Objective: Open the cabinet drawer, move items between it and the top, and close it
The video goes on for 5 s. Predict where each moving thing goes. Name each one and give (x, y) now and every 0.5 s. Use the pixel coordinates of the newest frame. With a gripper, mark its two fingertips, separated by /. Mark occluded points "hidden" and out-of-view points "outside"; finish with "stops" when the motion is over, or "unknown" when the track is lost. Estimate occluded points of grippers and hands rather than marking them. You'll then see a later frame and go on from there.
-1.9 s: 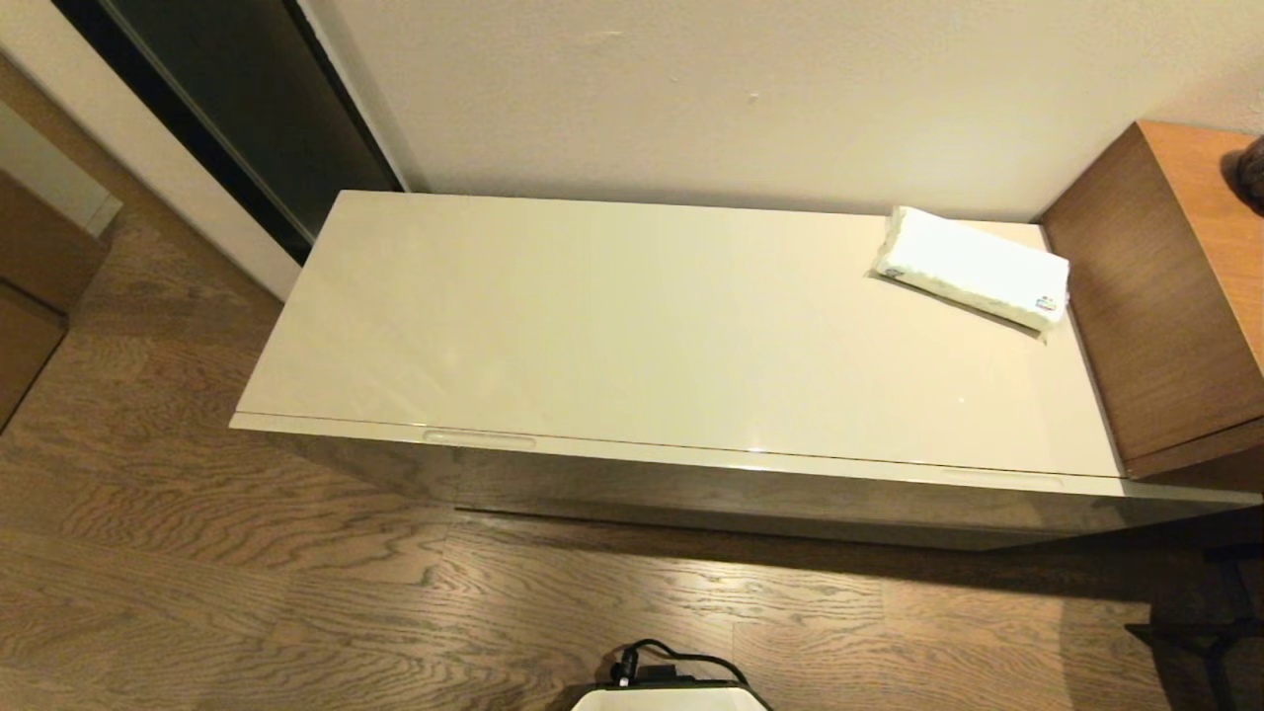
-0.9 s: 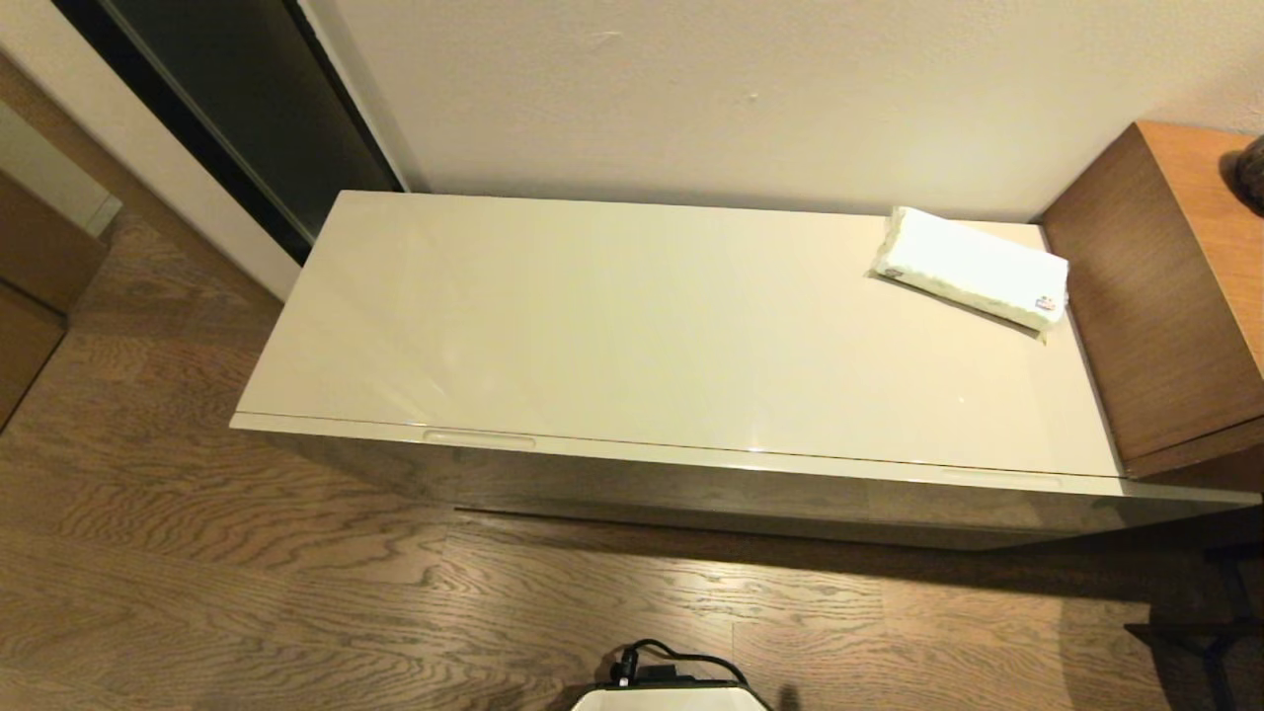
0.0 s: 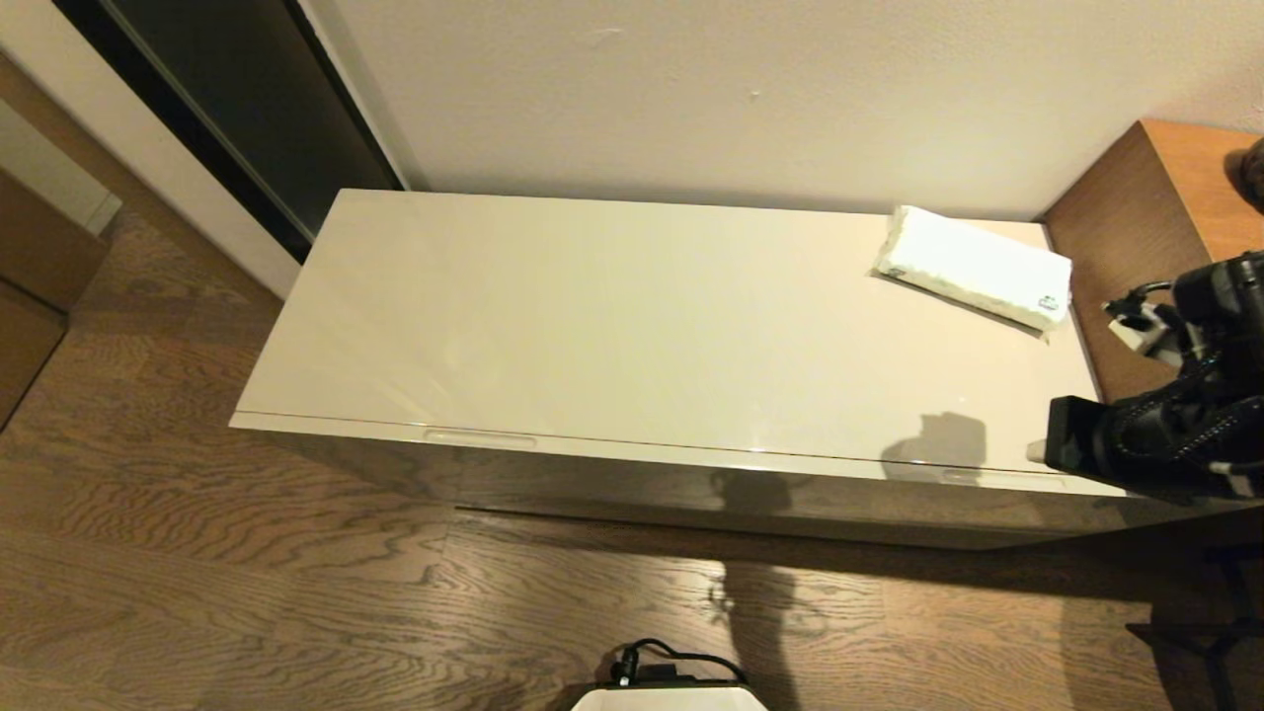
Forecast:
glossy beige drawer: (723, 474) (723, 474) (723, 474) (723, 474) (723, 474) (723, 474) (723, 474) (723, 477) (717, 497) (711, 545) (711, 575)
plastic-wrapped white slippers: hidden hidden hidden hidden hidden hidden hidden hidden (618, 446) (607, 483) (600, 531)
robot's right gripper: (1024, 452)/(1027, 453) (1001, 475)/(1003, 476) (996, 475)/(999, 476) (988, 491)/(991, 492) (989, 546)/(992, 547) (997, 516)/(1000, 517) (995, 468)/(997, 470) (989, 499)/(992, 500) (999, 565)/(1001, 566) (1066, 637)/(1069, 638) outside

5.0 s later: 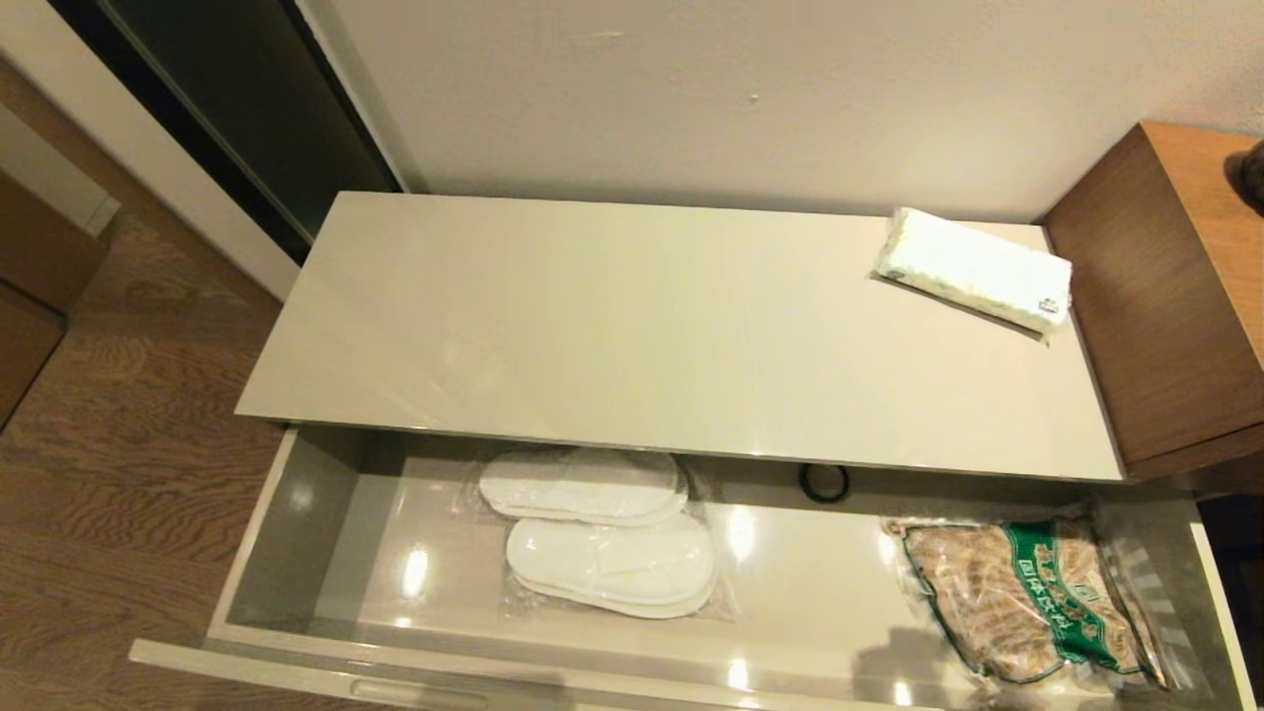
white tissue pack: (974, 269) (974, 269) (974, 269) (974, 269) (974, 269) (974, 269) (974, 269) (972, 272) (972, 274) (989, 277) (1036, 291)
robot's right gripper: outside outside (1187, 552)/(1194, 556) (1081, 363)/(1164, 376) (1008, 329)/(1101, 293) (966, 298)/(1051, 244) (940, 306)/(1018, 251) (926, 302)/(1002, 251) (928, 317)/(1000, 270) (961, 310)/(975, 301) (978, 280)/(994, 272)

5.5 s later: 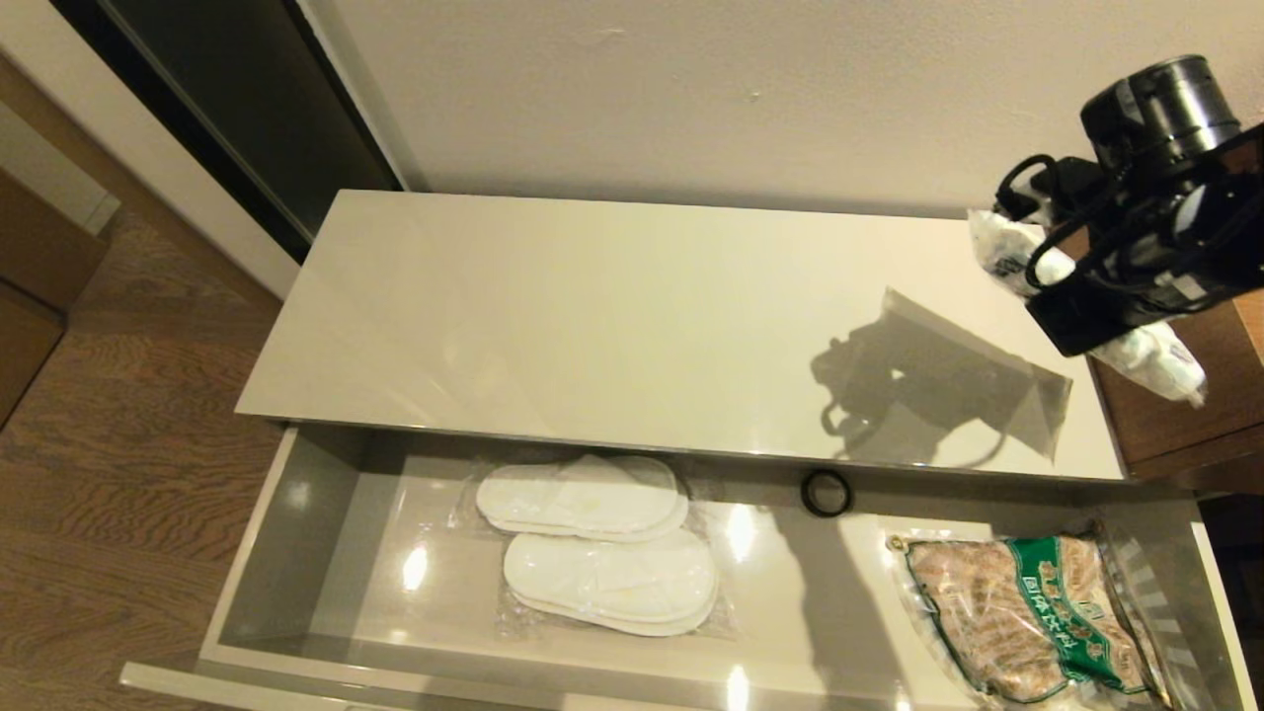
white tissue pack: (1086, 306) (1121, 495) (1063, 577) (1021, 598) (1001, 611) (949, 621) (883, 631) (865, 634) stops
robot's right gripper: (1057, 320)/(1077, 309) (1109, 512)/(1123, 497) (1057, 610)/(1068, 595) (1001, 609)/(1010, 595) (992, 634)/(1001, 620) (980, 638)/(991, 620) (970, 654)/(1005, 598) (978, 595)/(1065, 557) (1214, 574)/outside outside outside

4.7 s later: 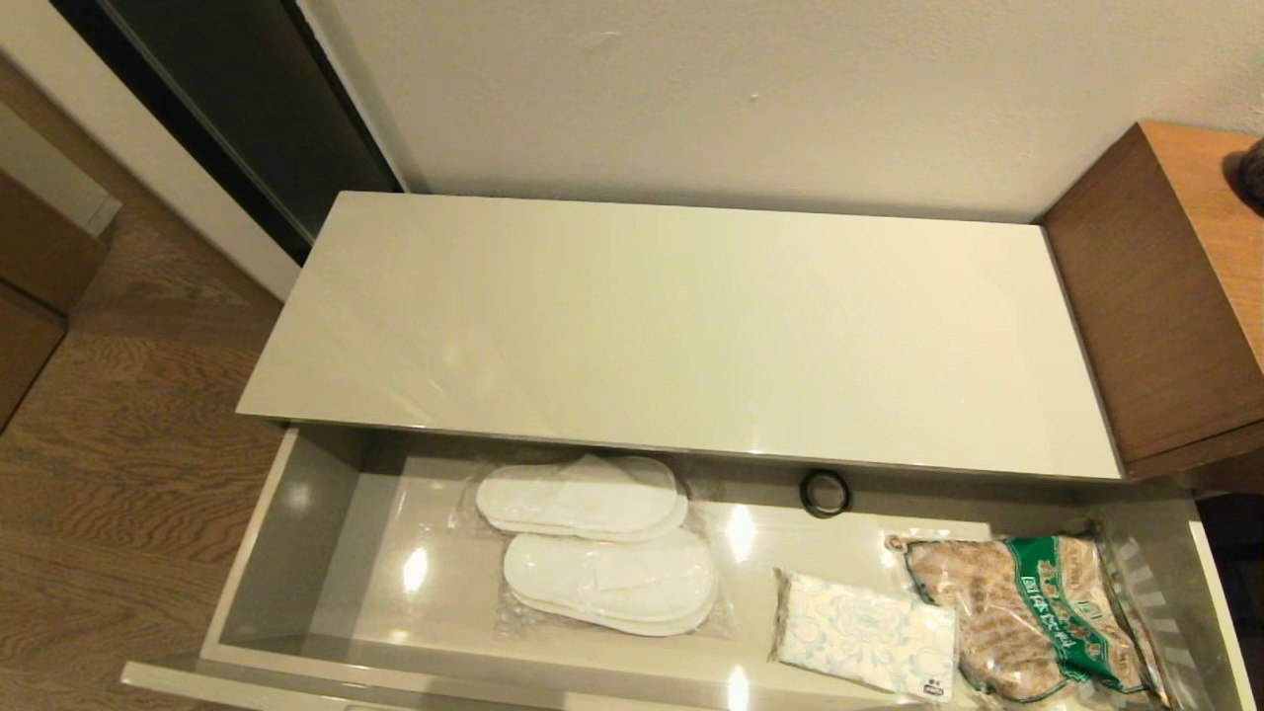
robot's left gripper: outside outside outside outside outside outside outside outside outside (160, 482)/(165, 484) (322, 479)/(324, 483)

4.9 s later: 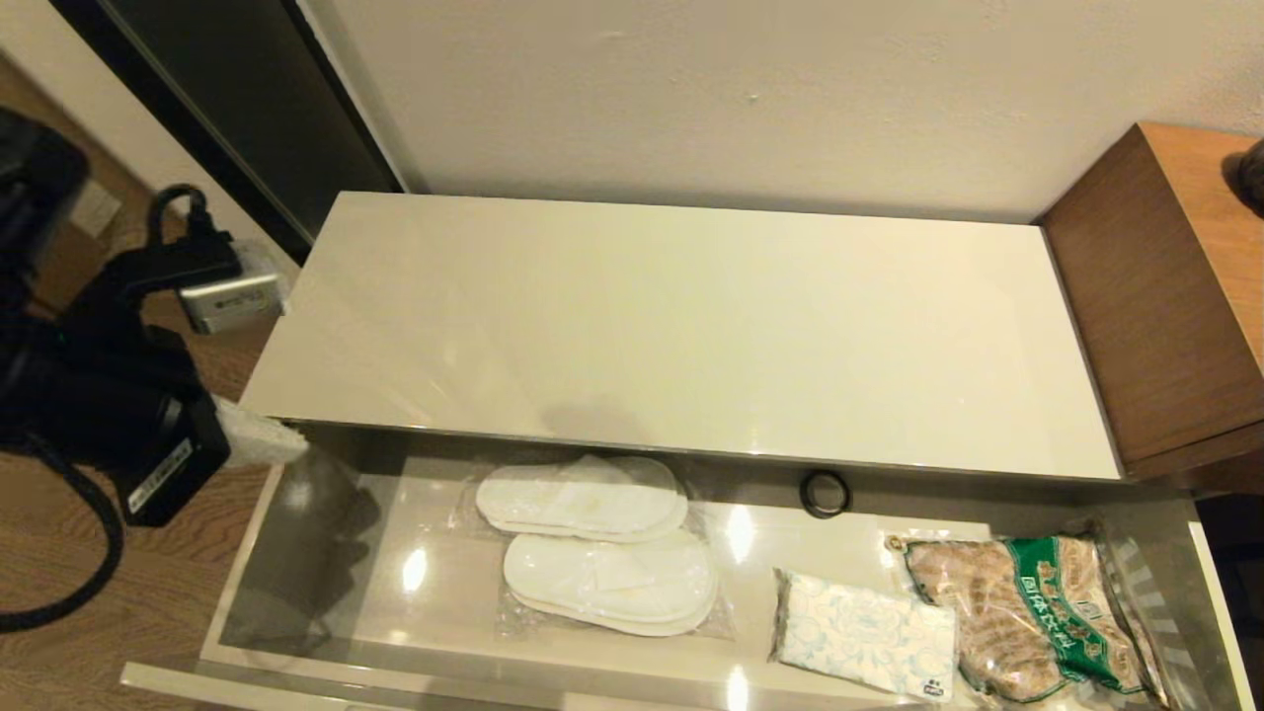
robot's left gripper: (296, 449)/(298, 453) (402, 530)/(403, 533) (477, 583)/(479, 586) (492, 611)/(494, 614) (530, 577)/(533, 580) (516, 537)/(530, 555) (512, 497)/(541, 547) (525, 499)/(545, 571) (536, 496)/(556, 572) (548, 506)/(566, 581) (549, 514)/(565, 589)

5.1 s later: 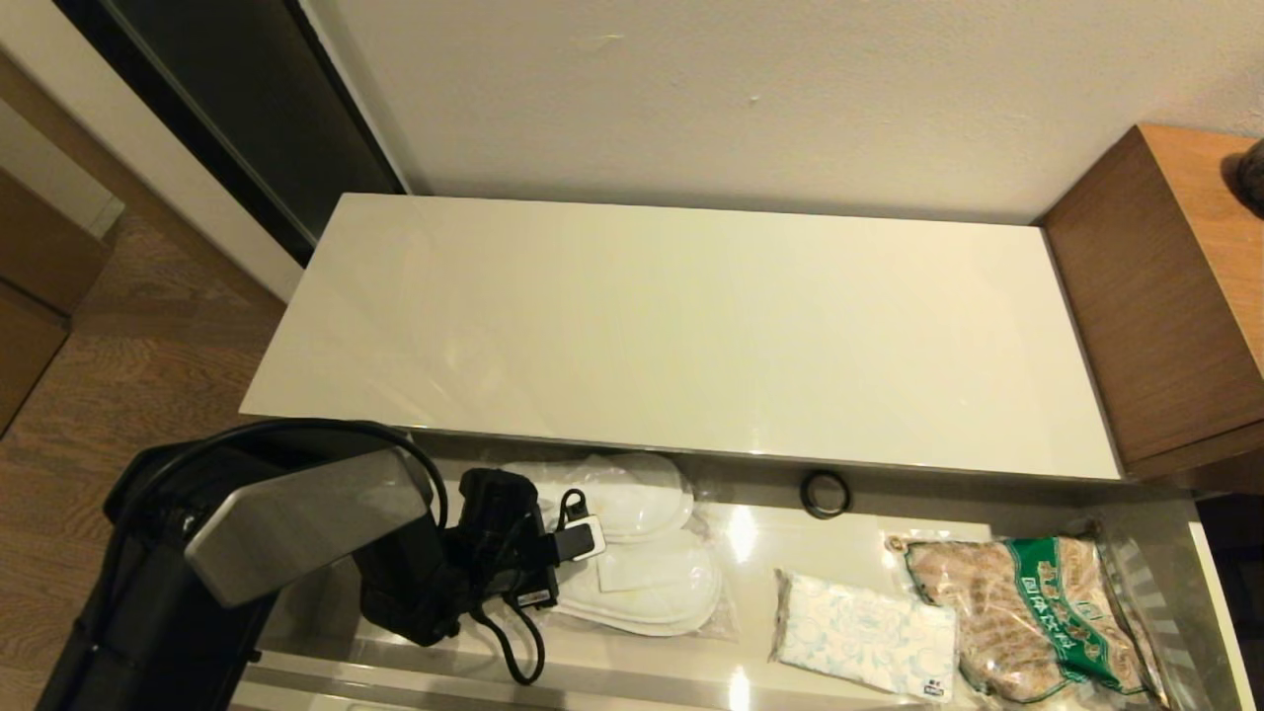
robot's left gripper: (550, 513)/(566, 588) (549, 505)/(568, 578) (547, 522)/(558, 564) (542, 528)/(543, 531) (539, 524)/(540, 527) (542, 503)/(556, 547) (556, 505)/(578, 574) (551, 495)/(580, 563) (541, 485)/(574, 547) (549, 498)/(578, 562) (562, 486)/(590, 551)

